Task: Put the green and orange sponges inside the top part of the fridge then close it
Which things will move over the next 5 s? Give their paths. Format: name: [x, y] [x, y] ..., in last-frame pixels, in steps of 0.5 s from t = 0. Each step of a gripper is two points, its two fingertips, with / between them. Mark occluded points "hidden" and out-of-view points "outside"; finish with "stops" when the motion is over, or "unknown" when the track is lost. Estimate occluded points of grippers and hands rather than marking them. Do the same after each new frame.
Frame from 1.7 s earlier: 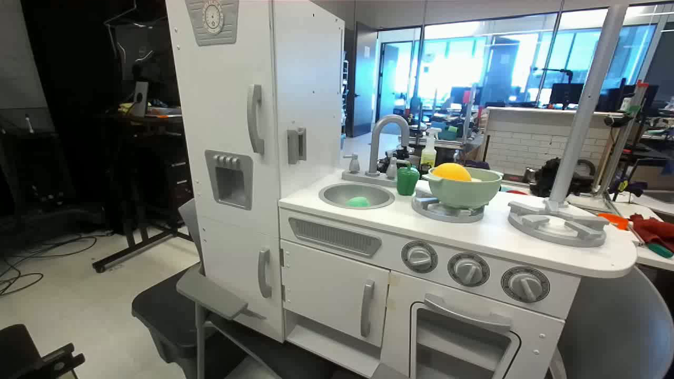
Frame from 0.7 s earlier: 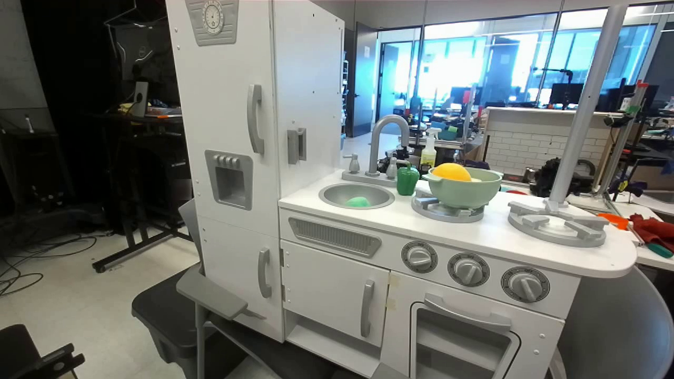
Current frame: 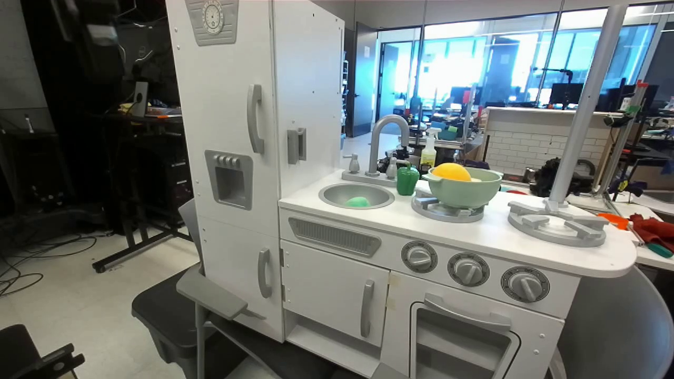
white upper fridge door: [225, 116] [225, 116] [225, 116] [225, 116] [225, 116] [225, 116] [224, 116] [215, 118] [186, 121] [135, 122] [107, 115]
gripper: [119, 76]/[108, 81] [236, 89]/[212, 86] [247, 108]/[218, 109] [270, 120]/[240, 121] [272, 121]/[242, 121] [265, 125]/[248, 125] [256, 126]/[251, 126] [235, 129]/[230, 128] [193, 130]/[191, 129] [78, 155]/[78, 152] outside

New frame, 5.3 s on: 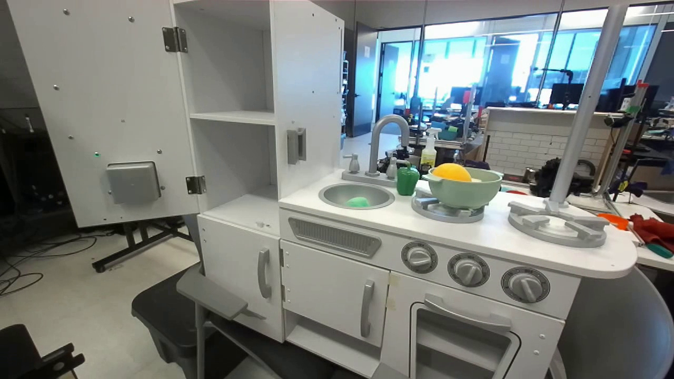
white upper fridge door: [108, 109] [131, 103] [125, 104] [132, 102] [133, 102] [133, 102] [129, 103] [118, 106] [124, 104] [132, 102] [131, 102]
gripper: outside [48, 27]/[44, 50] outside/[212, 15] [407, 19]/[351, 46] [393, 135]/[352, 132] [368, 176]/[335, 167] [381, 189]/[344, 180] [379, 204]/[342, 195] [373, 199]/[335, 190] [370, 208]/[333, 199] [367, 216]/[334, 208]

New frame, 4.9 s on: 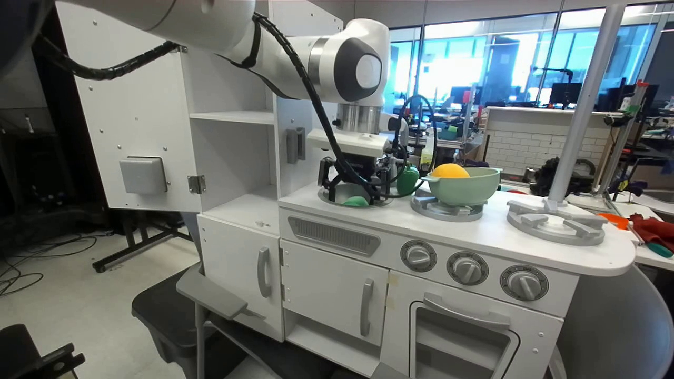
green sponge: [356, 204] [355, 201] [354, 177] [347, 128] [329, 97] [313, 72] [284, 52] [219, 25] [164, 15] [127, 23] [91, 55]
gripper: [369, 215]/[333, 206] [360, 215]/[342, 211] [359, 184]/[350, 182] [351, 129]/[343, 128] [336, 94]/[326, 94] [314, 76]/[305, 77] [293, 57]/[282, 56] [226, 22]/[212, 19] [162, 3]/outside [131, 24]/[117, 23] [95, 58]/[83, 60]

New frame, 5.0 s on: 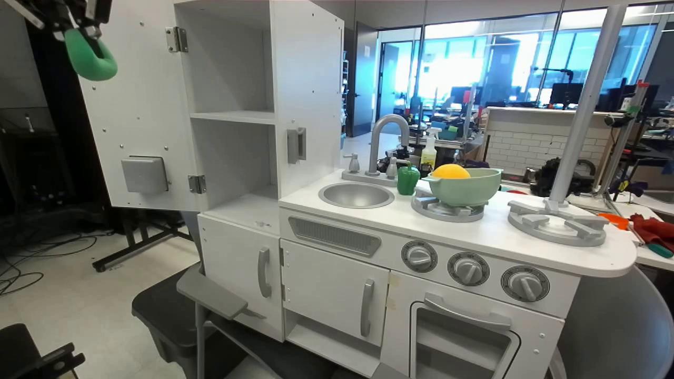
green sponge: [91, 55] [116, 59] [141, 63] [186, 34] [223, 55] [236, 74] [257, 95] [260, 101] stops
gripper: [95, 58]/[83, 60] [87, 123]/[78, 125] [135, 97]/[128, 99] [192, 28]/[187, 30] [233, 58]/[227, 60] [241, 78]/[233, 79] [254, 72]/[233, 75] [255, 73]/[230, 77] [210, 62]/[177, 71] outside outside

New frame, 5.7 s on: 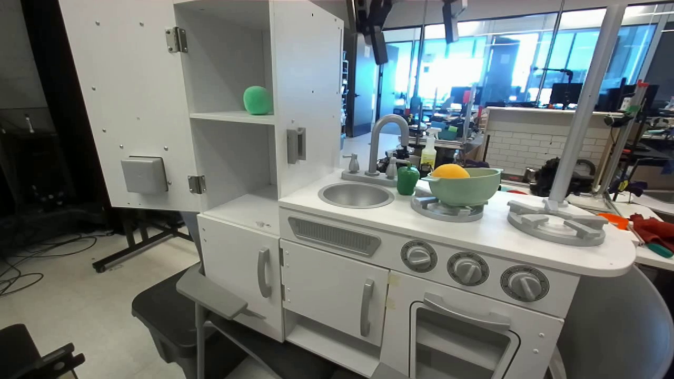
gripper: [449, 46]/[385, 64] [423, 94]/[376, 97] [437, 123]/[395, 122] [423, 139]/[385, 136] [426, 153]/[384, 152] [422, 167]/[381, 165] [438, 163]/[395, 163] [469, 164]/[423, 169] [494, 171]/[444, 174] [494, 173]/[445, 175] [488, 173]/[439, 176]

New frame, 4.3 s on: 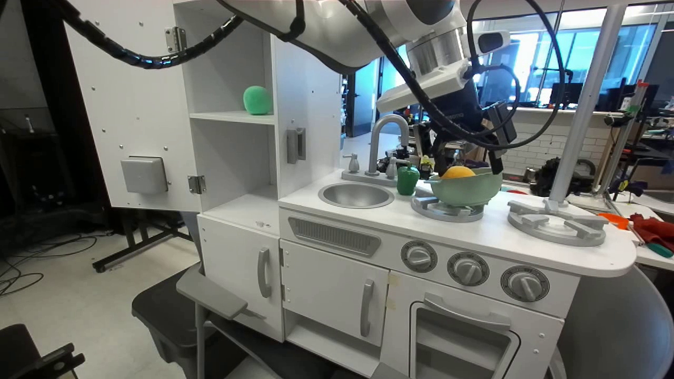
orange sponge: [458, 178] [456, 177] [454, 177] [454, 177] [454, 177] [454, 177] [454, 177] [457, 176] [459, 168] [461, 161] [456, 123]
gripper: [495, 173]/[446, 175] [491, 172]/[442, 174] [481, 174]/[433, 177] [474, 170]/[427, 175] [474, 169]/[426, 175] [483, 165]/[434, 171] [490, 163]/[441, 169] [480, 170]/[448, 173] [467, 174]/[460, 174] [466, 167]/[460, 168] [462, 111]/[457, 112]

